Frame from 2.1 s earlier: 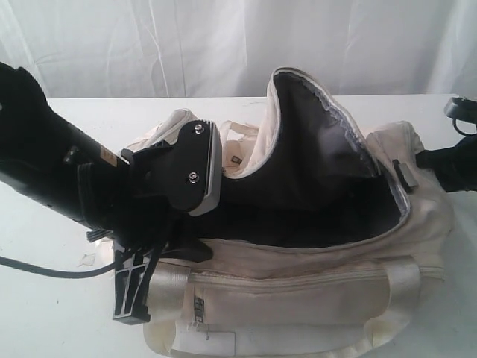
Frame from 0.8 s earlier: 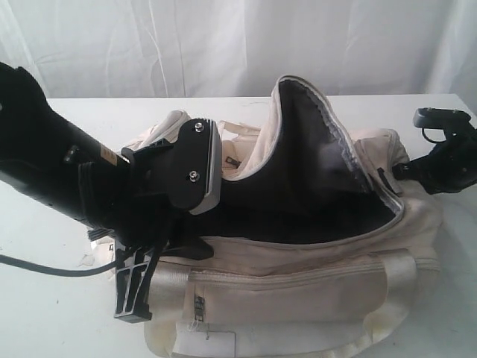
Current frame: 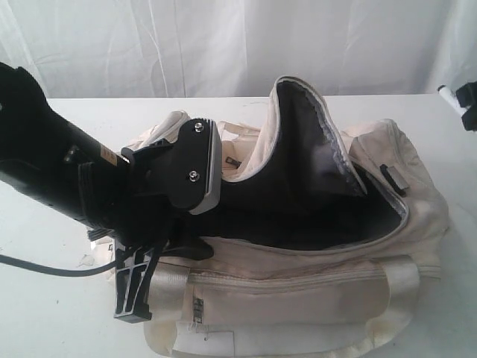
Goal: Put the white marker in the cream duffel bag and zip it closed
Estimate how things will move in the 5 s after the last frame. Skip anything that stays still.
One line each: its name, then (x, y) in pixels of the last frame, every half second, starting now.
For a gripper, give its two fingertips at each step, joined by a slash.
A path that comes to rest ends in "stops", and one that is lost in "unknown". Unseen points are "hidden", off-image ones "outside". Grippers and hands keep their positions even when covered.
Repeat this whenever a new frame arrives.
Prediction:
white marker: (474, 130) (408, 119) (335, 158) (330, 172) (327, 187) (315, 203) (311, 221) (317, 229) stops
robot's left gripper: (187, 165)/(188, 170) (187, 165)/(188, 170) (187, 166)/(188, 170) (187, 166)/(188, 170) (187, 165)/(188, 170) (187, 165)/(188, 170) (187, 165)/(188, 170) (187, 164)/(189, 168) (187, 123)/(210, 159) outside/(138, 21) (108, 30)/(144, 53)
robot's right gripper: (461, 124)/(472, 124) (387, 131)/(396, 130) (327, 161)/(336, 160) (324, 172)/(333, 169) (320, 188)/(329, 186) (314, 201)/(322, 198) (289, 225)/(298, 221) (285, 164)/(310, 162) (292, 173)/(317, 169) (292, 141)/(318, 140) (287, 111)/(313, 114)

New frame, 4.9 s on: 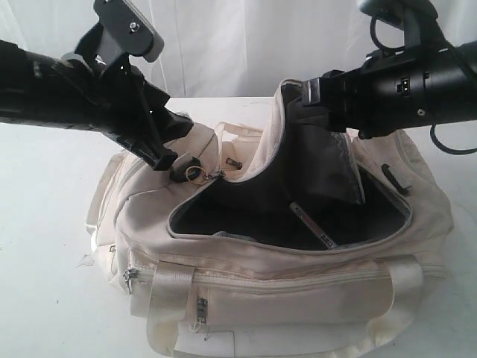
white marker: (317, 229) (317, 229) (317, 229) (317, 229) (317, 229) (317, 229) (317, 229) (317, 229) (313, 231) (304, 236) hidden
cream duffel bag: (271, 228) (271, 228) (271, 228) (271, 228) (271, 228) (271, 228) (271, 228) (271, 228) (271, 231) (271, 235) (273, 239)
robot's left gripper: (107, 29)/(144, 53) (110, 34)/(146, 57) (107, 30)/(144, 52) (106, 30)/(143, 52) (110, 45)/(147, 63) (123, 68)/(151, 81) (132, 71)/(140, 74) (132, 70)/(140, 74) (132, 70)/(140, 74) (134, 74)/(142, 78) (135, 76)/(142, 79)
robot's right gripper: (287, 115)/(313, 117) (279, 124)/(304, 127) (269, 115)/(293, 118) (268, 122)/(291, 124) (268, 122)/(291, 124) (268, 122)/(291, 124) (277, 119)/(289, 119) (273, 122)/(288, 122) (259, 153)/(262, 153) (206, 192)/(208, 192) (174, 248)/(202, 247)

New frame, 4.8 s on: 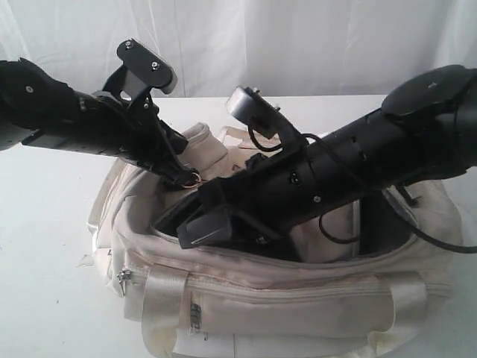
robot's left gripper: (135, 76)/(142, 79) (135, 76)/(142, 79) (135, 76)/(142, 79) (134, 76)/(142, 79) (107, 85)/(114, 84) (112, 86)/(118, 82) stops
robot's right gripper: (175, 243)/(197, 243) (198, 238)/(228, 231) (244, 177)/(276, 166) (222, 167)/(249, 152) (215, 182)/(238, 163) (185, 176)/(206, 148) (173, 195)/(191, 166) (174, 204)/(189, 174) (183, 177)/(186, 171) (176, 195)/(178, 191) (182, 195)/(184, 190)

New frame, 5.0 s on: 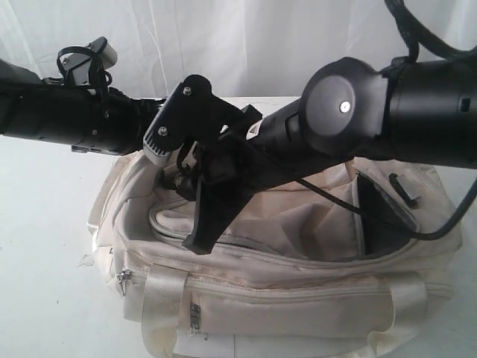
robot's right gripper: (182, 195)/(184, 190) (183, 201)/(198, 176) (169, 210)/(191, 175) (168, 202)/(182, 181) (171, 205)/(181, 188) (173, 195)/(178, 188) (175, 197)/(177, 195) (183, 216)/(184, 213) (235, 163)/(237, 160) (211, 208)/(231, 190) (207, 212)/(225, 192)

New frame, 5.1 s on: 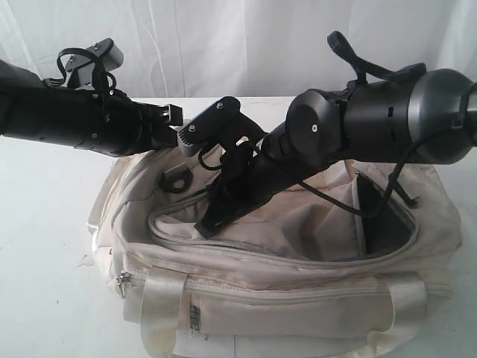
robot's left gripper: (118, 90)/(124, 87) (118, 90)/(124, 87) (118, 91)/(125, 88) (119, 92)/(126, 89) (120, 92)/(126, 89) (122, 93)/(129, 90) (117, 91)/(128, 86) (93, 57)/(121, 46) (81, 105)/(109, 97) (75, 127)/(103, 120) (70, 148)/(98, 142)
robot's right gripper: (213, 205)/(220, 197) (218, 197)/(219, 196) (196, 212)/(197, 211) (195, 219)/(196, 218) (170, 245)/(171, 244) (183, 273)/(184, 271) (181, 267)/(182, 265) (175, 258)/(176, 256) (173, 256)/(174, 254) (170, 250)/(171, 248) (167, 245)/(168, 243)

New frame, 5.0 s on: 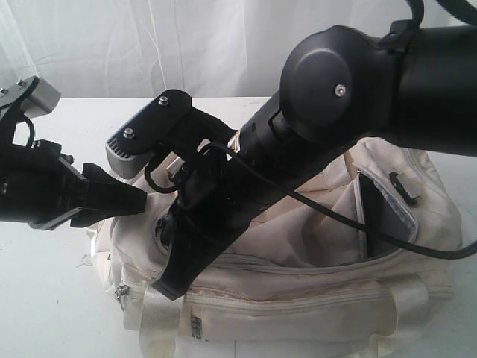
robot's left gripper: (70, 148)/(98, 142) (79, 140)/(82, 139) (58, 142)/(87, 144) (53, 139)/(90, 148) (78, 150)/(97, 152) (86, 143)/(93, 143) (96, 148)/(103, 148) (101, 149)/(108, 149) (79, 133)/(86, 133) (81, 135)/(89, 134) (82, 136)/(89, 136)
robot's right gripper: (167, 245)/(168, 243) (166, 243)/(167, 242) (165, 244)/(166, 242) (165, 244)/(166, 242) (163, 239)/(164, 238) (164, 246)/(165, 244) (178, 258)/(179, 256) (229, 253)/(229, 251) (255, 243)/(255, 243) (207, 200)/(223, 178) (195, 252)/(224, 214)

